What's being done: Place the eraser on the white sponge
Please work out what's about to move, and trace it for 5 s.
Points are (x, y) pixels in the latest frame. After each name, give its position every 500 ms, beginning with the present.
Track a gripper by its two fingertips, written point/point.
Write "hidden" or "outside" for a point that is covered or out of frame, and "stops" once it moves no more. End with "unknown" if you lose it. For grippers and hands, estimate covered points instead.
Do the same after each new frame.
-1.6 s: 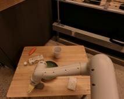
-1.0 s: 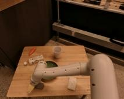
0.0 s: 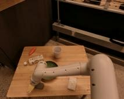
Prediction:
dark gray eraser: (39, 86) (39, 86) (39, 86) (39, 86) (39, 85) (39, 84) (39, 83) (39, 82) (39, 81) (39, 80) (39, 78)
robot's right gripper: (35, 79)/(28, 93) (35, 80)/(28, 93) (35, 79)/(28, 93) (35, 79)/(28, 93) (35, 80)/(28, 93) (35, 80)/(28, 93) (34, 82)/(30, 89) (32, 85)/(32, 86) (32, 85)/(32, 86) (34, 82)/(34, 83) (38, 80)/(38, 81)

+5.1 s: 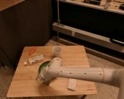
dark gray eraser: (39, 78) (41, 78) (43, 78) (45, 78) (48, 77) (50, 77) (52, 77) (54, 77) (56, 76) (58, 76) (60, 76)
robot's right gripper: (39, 80)/(38, 81) (44, 80)/(43, 81) (47, 80)/(46, 81) (50, 80)/(49, 81) (53, 80)/(53, 81) (56, 76)/(54, 81) (57, 74)/(54, 83) (59, 75)/(57, 81) (59, 73)/(56, 81) (62, 73)/(59, 81) (62, 74)/(59, 82)

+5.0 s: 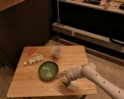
dark gray eraser: (60, 76) (62, 76) (63, 75) (65, 75) (67, 75) (68, 75) (70, 75) (71, 74) (73, 74) (74, 74) (76, 74)
robot's right gripper: (62, 74)/(59, 82) (62, 75)/(60, 80) (63, 76)/(61, 81) (62, 76)/(60, 80) (63, 77)/(62, 81) (63, 77)/(62, 82) (63, 77)/(62, 82) (63, 78)/(61, 82) (63, 78)/(61, 83) (63, 79)/(62, 82) (72, 76)/(72, 77)

